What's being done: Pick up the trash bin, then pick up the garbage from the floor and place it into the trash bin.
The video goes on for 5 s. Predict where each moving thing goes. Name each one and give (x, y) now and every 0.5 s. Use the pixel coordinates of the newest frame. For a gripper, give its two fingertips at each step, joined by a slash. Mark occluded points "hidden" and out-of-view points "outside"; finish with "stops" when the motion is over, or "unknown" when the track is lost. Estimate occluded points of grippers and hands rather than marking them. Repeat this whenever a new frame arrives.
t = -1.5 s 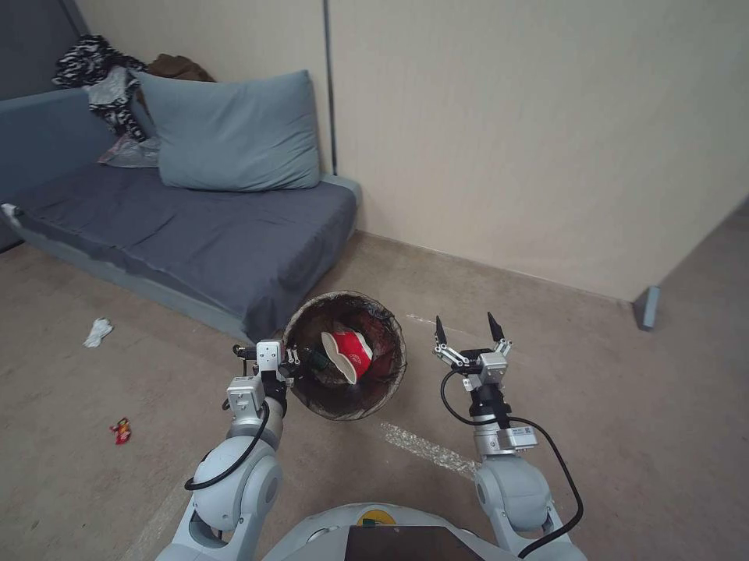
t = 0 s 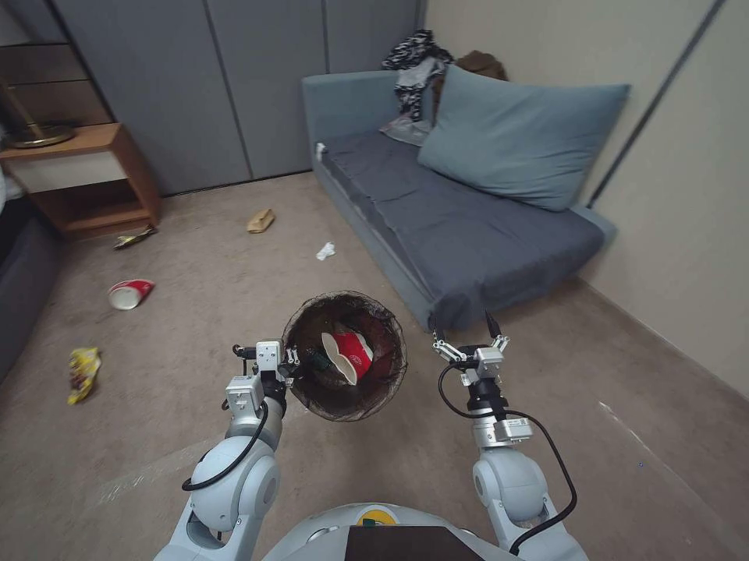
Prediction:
small red snack wrapper: hidden hidden (442, 333) (452, 337) (462, 340) (464, 344) (468, 356) (472, 373) (475, 387) hidden hidden
crumpled white tissue: (325, 251) (389, 257) (452, 263) (491, 269) (504, 273) (506, 276) (510, 285) (515, 295) (520, 304) stops
robot's right gripper: (483, 310)/(436, 314) (483, 310)/(435, 314) (483, 310)/(435, 313) (484, 311)/(437, 315) (492, 312)/(444, 313) (496, 315)/(447, 314) (495, 316)/(447, 315) (494, 315)/(446, 315) (507, 323)/(459, 320) (498, 359)/(456, 354) (487, 374)/(447, 370)

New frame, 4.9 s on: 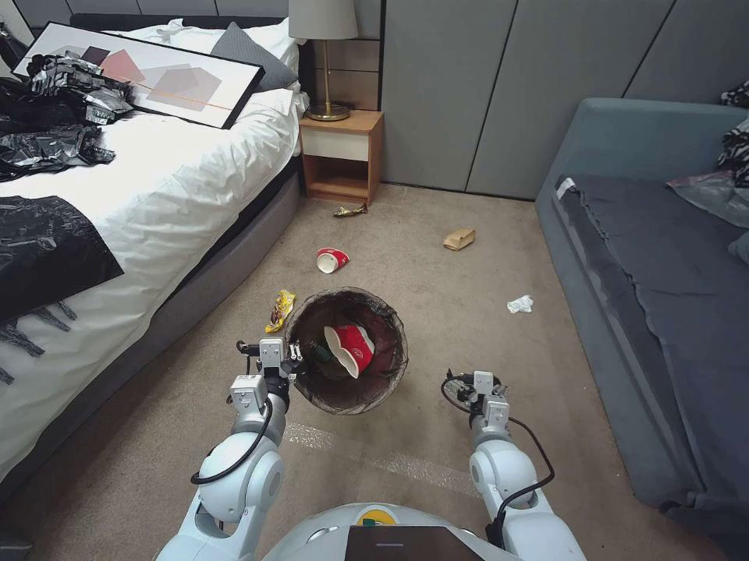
robot's right gripper: (489, 372)/(448, 367) (486, 378)/(447, 373) (492, 383)/(453, 378) (494, 389)/(456, 383) (494, 388)/(458, 382) (495, 396)/(459, 389) (496, 396)/(461, 389) (490, 390)/(462, 384) (482, 392)/(472, 390) (478, 393)/(478, 393) (481, 390)/(480, 390)

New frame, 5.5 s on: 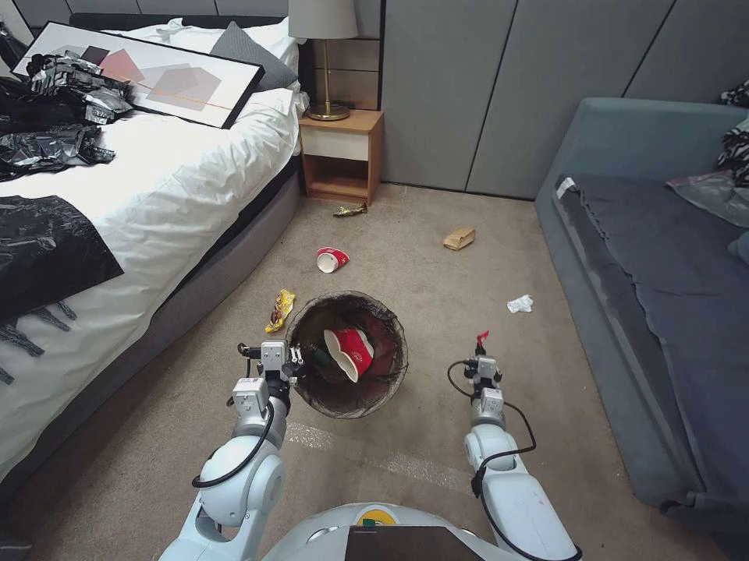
small red snack wrapper: (482, 340) (421, 275) (371, 310) (355, 335) (346, 351) (338, 365) (329, 380) stops
crumpled white tissue: (520, 304) (520, 304) (520, 304) (520, 304) (520, 304) (520, 304) (520, 304) (520, 305) (520, 305) (521, 306) (539, 341)
robot's right gripper: (480, 349)/(479, 349) (419, 280)/(419, 280) (361, 322)/(361, 322) (354, 347)/(353, 348) (365, 337)/(345, 360) (378, 326)/(343, 364) (481, 290)/(427, 299) (526, 334)/(472, 331) (534, 340)/(480, 335) (541, 335)/(486, 329) (542, 332)/(487, 326)

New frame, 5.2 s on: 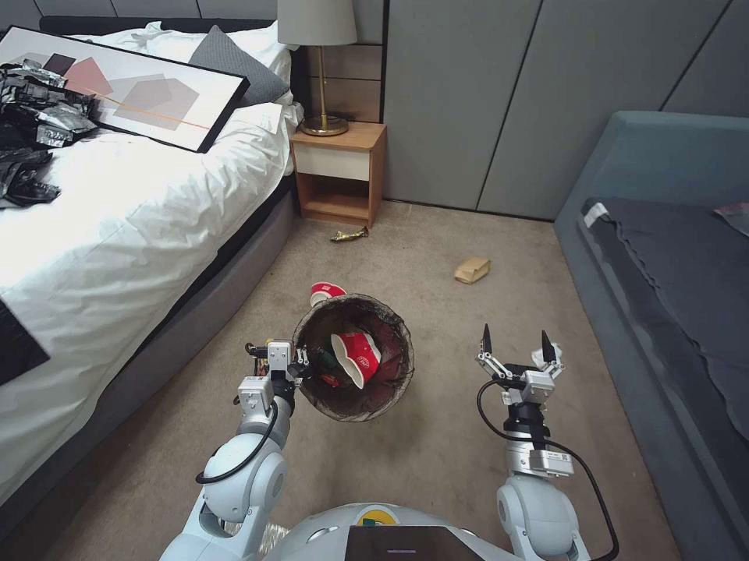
crumpled white tissue: (547, 355) (567, 394) (571, 401) stops
robot's right gripper: (542, 332)/(487, 325) (540, 330)/(486, 324) (545, 320)/(490, 314) (558, 337)/(509, 325) (551, 375)/(507, 362) (558, 391)/(515, 376) (585, 411)/(540, 392) (585, 412)/(543, 392) (582, 414)/(542, 392) (585, 410)/(546, 387) (584, 410)/(552, 390)

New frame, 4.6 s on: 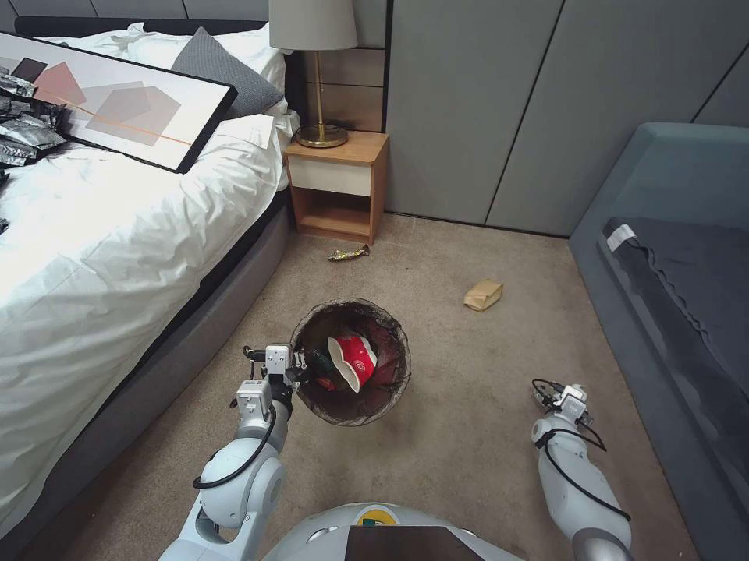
round trash bin with dark liner: (350, 361) (350, 362) (350, 362) (350, 362) (351, 363) (353, 365) (356, 366) (361, 367) stops
crumpled white tissue: (570, 400) (572, 398) (573, 397) (575, 394) (551, 351) (463, 316) (390, 328) (368, 341) (366, 344) (375, 342) (386, 349)
robot's left gripper: (303, 336)/(304, 336) (303, 337)/(303, 337) (303, 337)/(303, 337) (303, 337)/(303, 337) (304, 338)/(304, 338) (307, 340)/(307, 340) (311, 340)/(312, 340) stops
robot's right gripper: (586, 410)/(547, 386) (582, 410)/(556, 393) (577, 409)/(572, 406) (571, 408)/(571, 408) (557, 358)/(557, 358) (443, 314)/(443, 314) (380, 353)/(380, 353) (365, 364)/(365, 364) (362, 358)/(358, 363) (374, 349)/(353, 373) (385, 344)/(353, 381)

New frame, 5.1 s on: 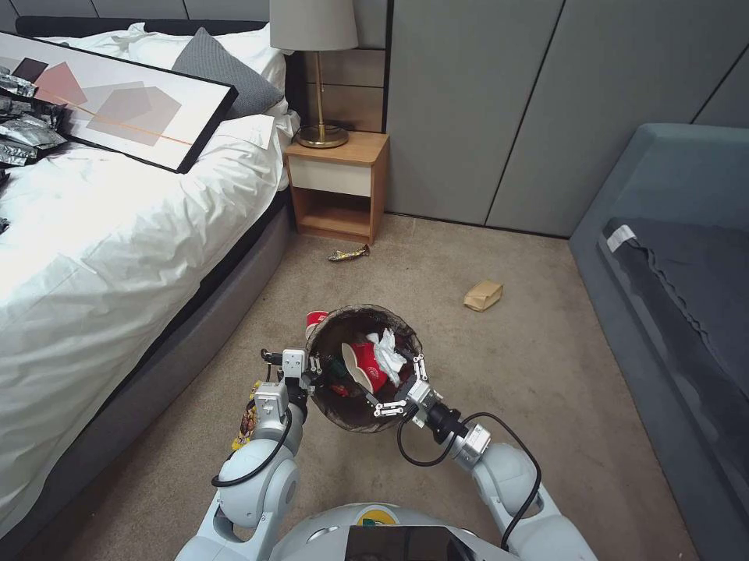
crumpled white tissue: (387, 354) (387, 355) (398, 337) (387, 356) (375, 376) (364, 395) stops
robot's right gripper: (385, 344)/(353, 381) (389, 348)/(360, 389) (399, 333)/(364, 373) (429, 315)/(383, 354) (439, 307)/(389, 343) (466, 303)/(412, 329) (518, 329)/(462, 337) (536, 347)/(481, 347) (539, 345)/(485, 344) stops

